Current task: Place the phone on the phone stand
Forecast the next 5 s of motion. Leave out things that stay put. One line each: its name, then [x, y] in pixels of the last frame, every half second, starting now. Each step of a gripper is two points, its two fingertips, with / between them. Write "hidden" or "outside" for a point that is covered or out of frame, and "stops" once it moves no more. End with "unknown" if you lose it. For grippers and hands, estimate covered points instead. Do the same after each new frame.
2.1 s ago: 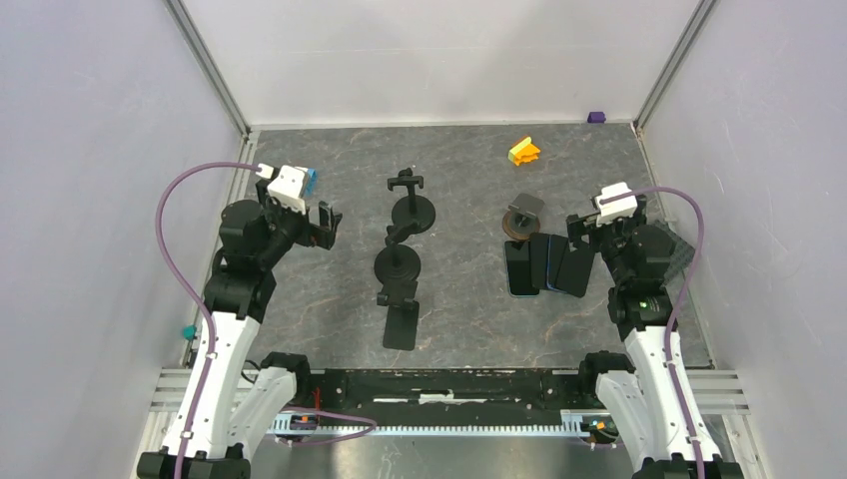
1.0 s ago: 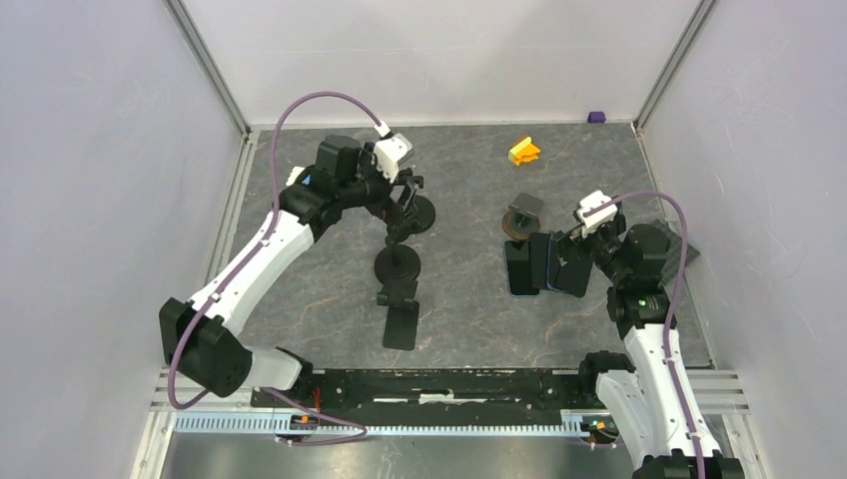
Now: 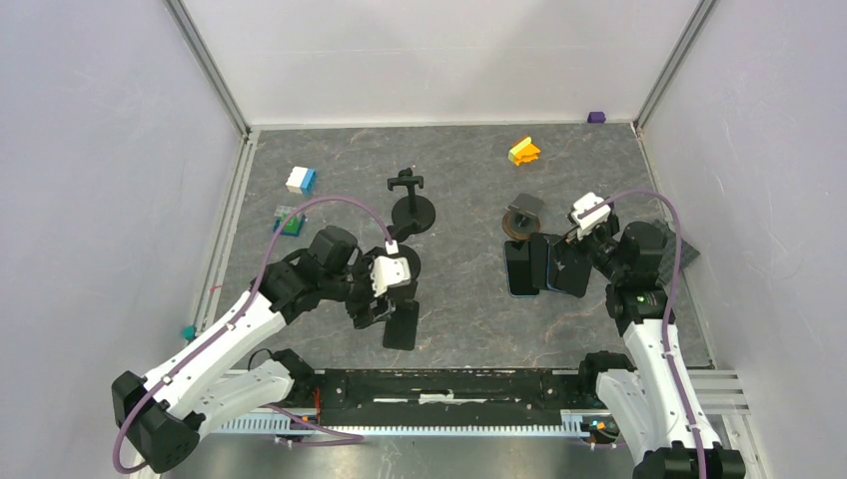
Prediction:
black phone: [401, 324] [400, 330] [361, 314] [331, 287] [328, 275] stops
grey stand with wooden base: [523, 217] [523, 217] [523, 217] [523, 217] [523, 217] [523, 217] [523, 217] [526, 215] [545, 205] stops
left gripper: [369, 324]/[394, 307] [381, 315]/[396, 304] [356, 308]/[368, 298] [326, 290]/[335, 277] [320, 280]/[327, 263] [325, 280]/[334, 257] [333, 277]/[350, 246] [334, 276]/[355, 244] [339, 281]/[359, 248] [342, 281]/[363, 250] [353, 282]/[374, 253]
right gripper: [560, 267]/[552, 243] [559, 268]/[551, 244] [558, 269]/[550, 245] [543, 263]/[532, 237] [523, 250]/[506, 224] [511, 238]/[492, 212] [513, 231]/[494, 203] [521, 225]/[502, 199] [543, 218]/[528, 200] [544, 217]/[529, 199] [537, 219]/[518, 199]

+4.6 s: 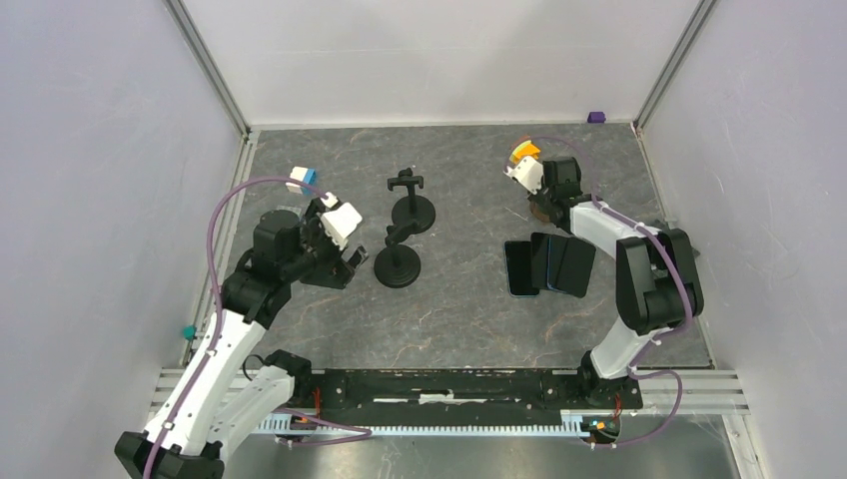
left gripper: [344, 281]/[367, 250] [356, 282]/[376, 254] [369, 281]/[387, 257] [384, 264]/[397, 249] [383, 263]/[396, 247] [382, 263]/[395, 248] [380, 264]/[394, 248] [379, 265]/[392, 249] [380, 265]/[392, 248] [388, 263]/[399, 248] [396, 261]/[406, 246]
right gripper: [545, 214]/[529, 196] [534, 221]/[513, 201] [518, 229]/[493, 208] [472, 242]/[443, 230] [443, 247]/[416, 240] [426, 239]/[406, 229] [425, 237]/[405, 228] [424, 235]/[404, 226] [429, 237]/[413, 227] [442, 241]/[425, 231] [472, 249]/[453, 234]

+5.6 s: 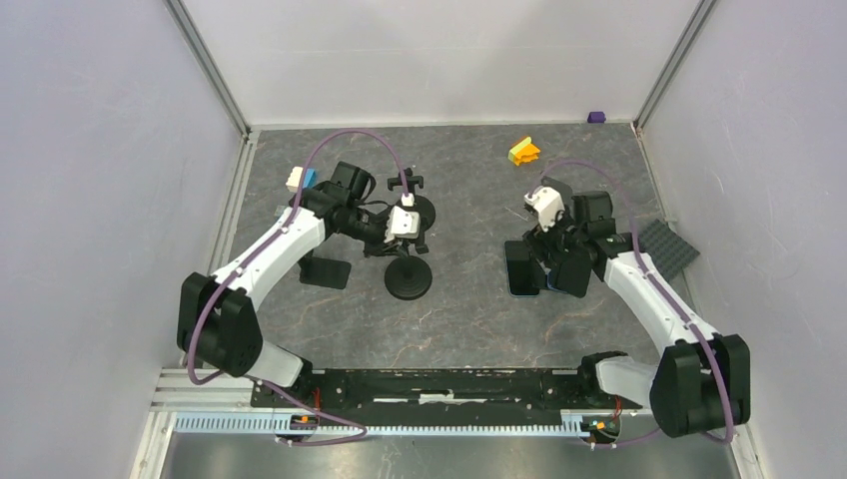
black phone with teal edge: [521, 267] [521, 267] [521, 267] [521, 267] [521, 267] [521, 267] [521, 267] [520, 267] [519, 267] [505, 273] [495, 279]
black phone: [544, 261] [544, 261] [542, 258] [541, 258] [541, 258] [538, 260] [536, 261] [533, 262] [529, 263] [515, 267] [507, 271]
black phone with blue edge: [562, 263] [562, 263] [560, 262] [559, 262] [558, 262] [555, 263] [552, 263] [549, 264] [546, 264] [533, 266] [527, 268]
black phone: [574, 269] [574, 269] [572, 267] [571, 267] [570, 267] [567, 267] [564, 266] [559, 266] [553, 265] [536, 267] [518, 279]
left gripper: [408, 255]/[416, 242] [400, 263]/[413, 240] [381, 271]/[392, 245] [378, 271]/[385, 242] [377, 269]/[383, 238] stops
right gripper: [548, 267]/[527, 238] [567, 277]/[555, 244] [569, 271]/[563, 236] [570, 270]/[567, 234] [572, 270]/[570, 233] [565, 270]/[562, 233] [559, 271]/[555, 234] [554, 271]/[547, 235] [548, 271]/[539, 236] [533, 275]/[519, 243] [511, 286]/[490, 257]

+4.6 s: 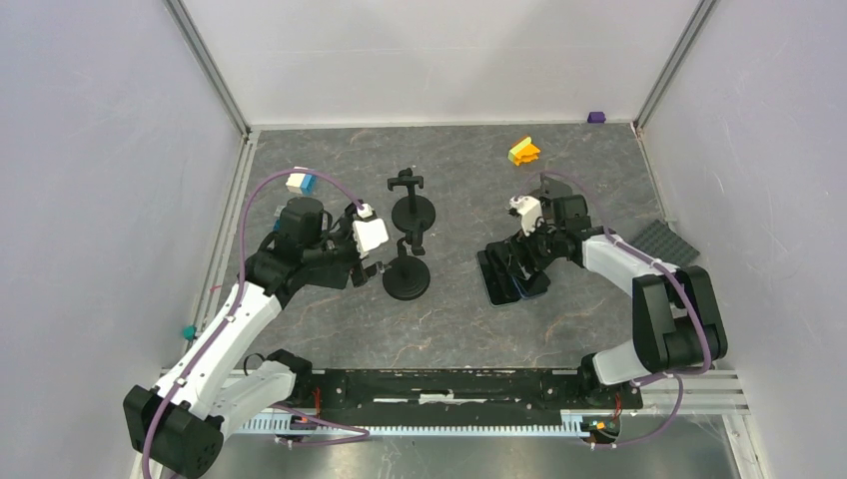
black phone with teal edge: [498, 277] [494, 279] [489, 282] [484, 284] [484, 284] [484, 283] [483, 281] [482, 280] [476, 278] stops
black phone: [528, 269] [516, 281] [505, 287] [496, 287] [485, 289] [477, 292] [478, 298] stops
right gripper: [525, 278]/[510, 246] [508, 288]/[484, 260] [495, 292]/[469, 267] [490, 294]/[465, 269] [489, 298]/[464, 275] [488, 302]/[464, 280] [491, 307]/[470, 286] [495, 312]/[475, 292] [491, 318]/[470, 298] [486, 323]/[466, 302] [485, 322]/[465, 301]

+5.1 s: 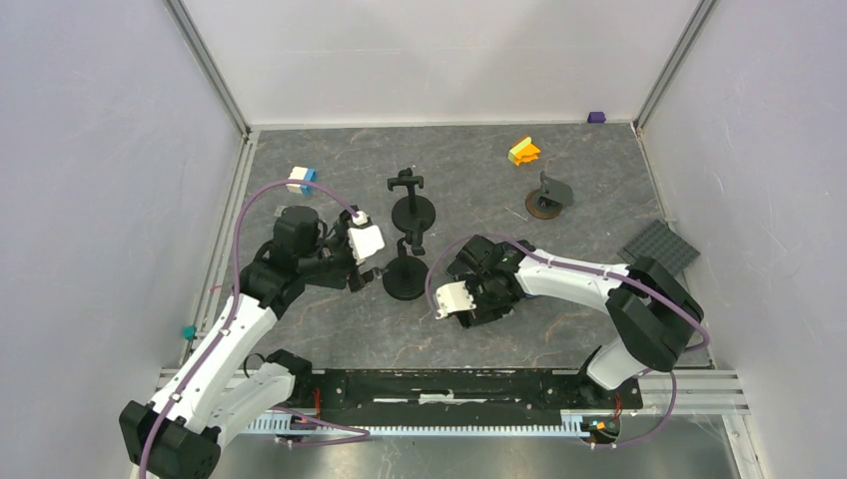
black phone: [482, 302] [482, 296] [485, 267] [472, 218] [469, 210] [472, 196] [470, 199] [469, 200] [467, 212] stops
left gripper: [379, 274]/[377, 243] [382, 280]/[376, 249] [405, 266]/[395, 233] [443, 210]/[431, 192] [459, 200]/[452, 186] [464, 203]/[460, 191] [466, 204]/[462, 193] [464, 202]/[461, 193] [461, 208]/[458, 200] stops
right gripper: [484, 322]/[464, 300] [483, 318]/[466, 290] [488, 284]/[469, 260] [484, 241]/[472, 213] [483, 234]/[472, 205] [484, 231]/[471, 200] [484, 235]/[471, 203] [484, 237]/[471, 205] [480, 241]/[476, 209] [471, 245]/[474, 213] [466, 243]/[471, 213]

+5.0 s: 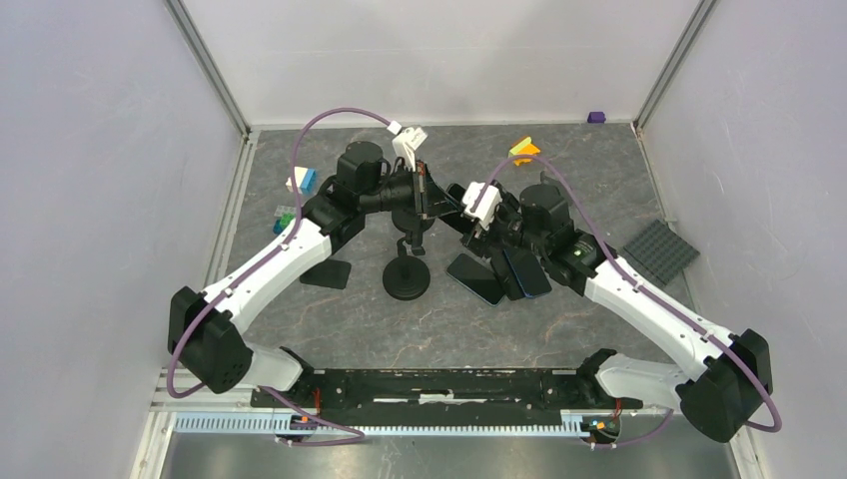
black phone: [467, 213] [467, 213] [472, 214] [467, 231] [464, 235] [460, 244] [450, 257] [444, 263] [441, 260] stops
left gripper: [462, 209]/[459, 201] [462, 209]/[459, 201] [446, 221]/[427, 193] [394, 256]/[391, 228] [404, 254]/[404, 237] [413, 255]/[414, 243] [416, 259]/[417, 248] [416, 264]/[417, 253] stops
right gripper: [466, 243]/[471, 213] [465, 243]/[470, 213] [476, 241]/[478, 210] [478, 259]/[476, 228] [472, 265]/[475, 233] [460, 273]/[471, 236] [444, 287]/[459, 241] [435, 294]/[452, 243] [432, 292]/[451, 240] [429, 289]/[450, 235] [428, 286]/[450, 232]

